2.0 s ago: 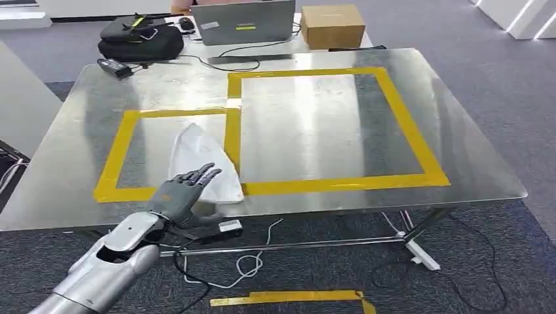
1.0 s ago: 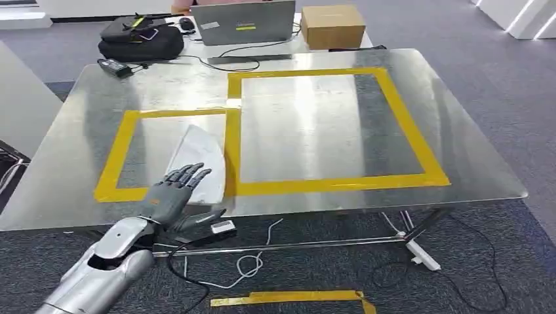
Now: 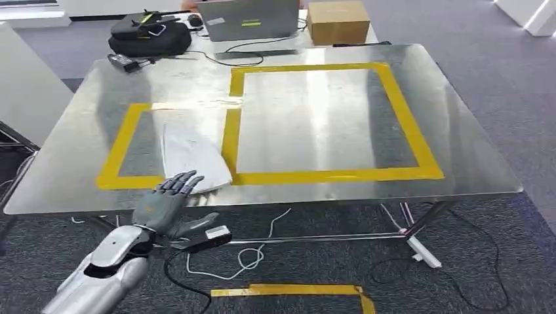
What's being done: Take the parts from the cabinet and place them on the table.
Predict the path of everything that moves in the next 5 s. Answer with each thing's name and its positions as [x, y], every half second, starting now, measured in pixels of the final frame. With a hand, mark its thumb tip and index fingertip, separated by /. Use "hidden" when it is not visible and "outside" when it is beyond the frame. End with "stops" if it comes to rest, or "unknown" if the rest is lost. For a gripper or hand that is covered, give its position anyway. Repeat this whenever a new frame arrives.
white triangular plastic part: [193, 161] [215, 145] [208, 128] [217, 112] [226, 95] [238, 80] [239, 69] [247, 56] [252, 46] [257, 37] [258, 31]
left robot hand: [218, 214]/[204, 177] [215, 215]/[200, 179] [199, 234]/[183, 200] [169, 269]/[150, 244] [139, 304]/[117, 289] outside outside outside outside outside outside

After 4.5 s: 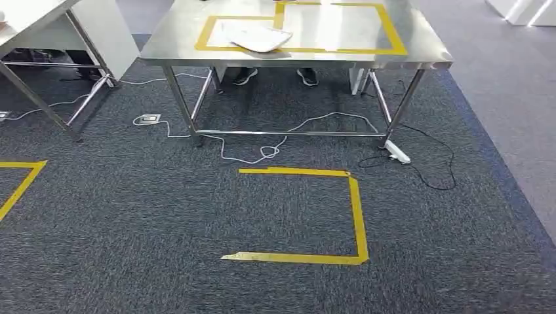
white triangular plastic part: [257, 37] [258, 31] [258, 25] [258, 23] [257, 23] [269, 23] [310, 22] [385, 23] [460, 33] [533, 53] hidden

